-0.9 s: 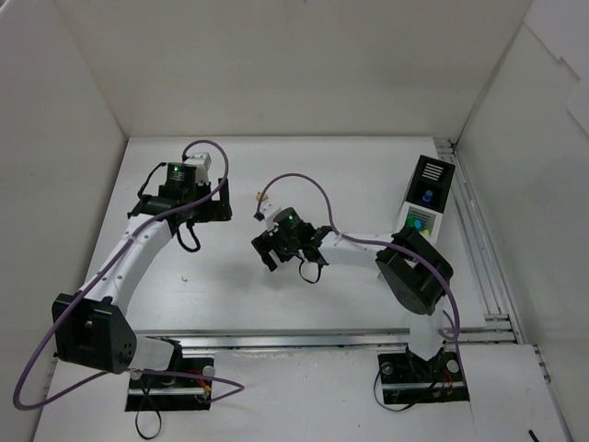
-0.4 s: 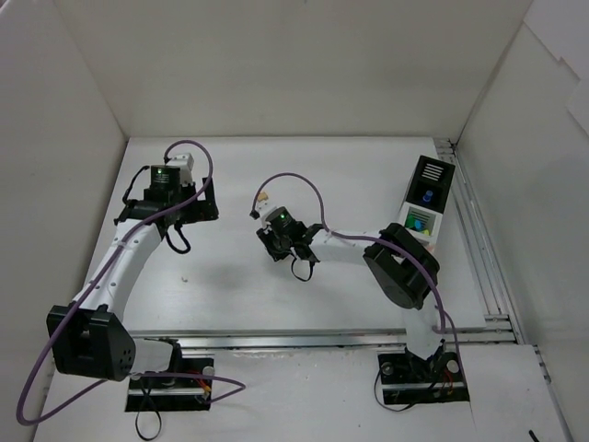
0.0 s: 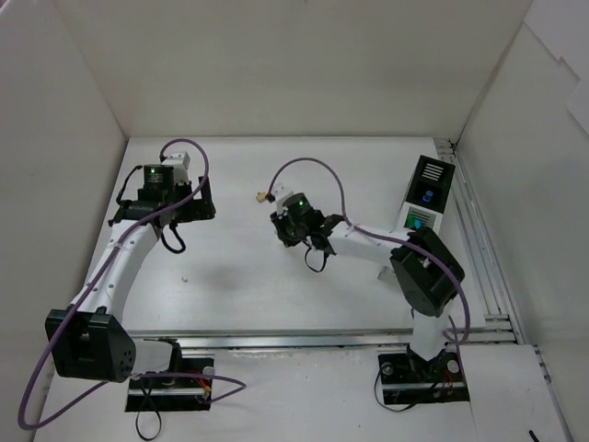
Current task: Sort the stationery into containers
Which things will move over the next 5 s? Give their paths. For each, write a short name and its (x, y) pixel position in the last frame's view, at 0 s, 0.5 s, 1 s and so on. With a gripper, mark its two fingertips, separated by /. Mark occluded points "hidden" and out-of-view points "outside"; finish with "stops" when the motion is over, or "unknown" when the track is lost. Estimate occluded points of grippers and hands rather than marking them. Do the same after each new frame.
small tan eraser: (262, 196) (262, 196) (262, 196) (262, 196) hidden hidden (263, 198) (273, 191) (286, 204) hidden hidden
robot's left gripper: (183, 213)/(215, 210) (200, 179)/(229, 186) (229, 167)/(250, 185) (241, 178)/(258, 198) (253, 193)/(267, 209) (259, 192)/(269, 203) (265, 198)/(267, 200) (269, 197)/(271, 199) (293, 221)/(294, 224) stops
robot's right gripper: (281, 235)/(283, 234) (398, 160)/(401, 160) (435, 162)/(438, 163) (419, 161)/(449, 169) (430, 142)/(464, 151) (429, 154)/(463, 163) (438, 155)/(474, 165) (385, 171)/(416, 174) (319, 195)/(339, 198) (294, 223)/(305, 223) (295, 222)/(296, 222)

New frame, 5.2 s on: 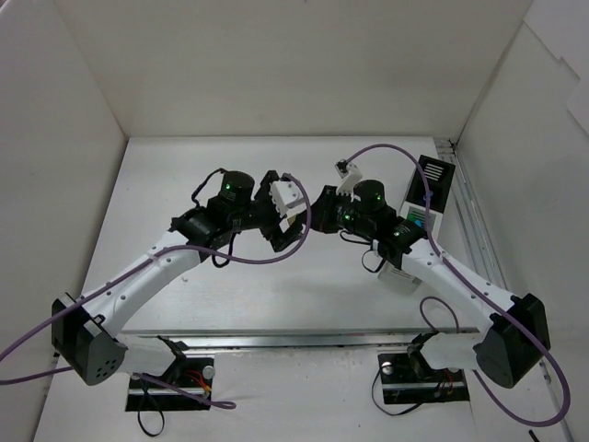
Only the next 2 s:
robot's left gripper: (288, 203)/(303, 234) (219, 216)/(252, 228) (197, 230)/(231, 230) (193, 231)/(226, 230) (181, 231)/(216, 228)
robot's right gripper: (299, 218)/(299, 218) (421, 165)/(422, 165) (444, 164)/(445, 165) (431, 157)/(461, 169) (438, 214)/(469, 233)

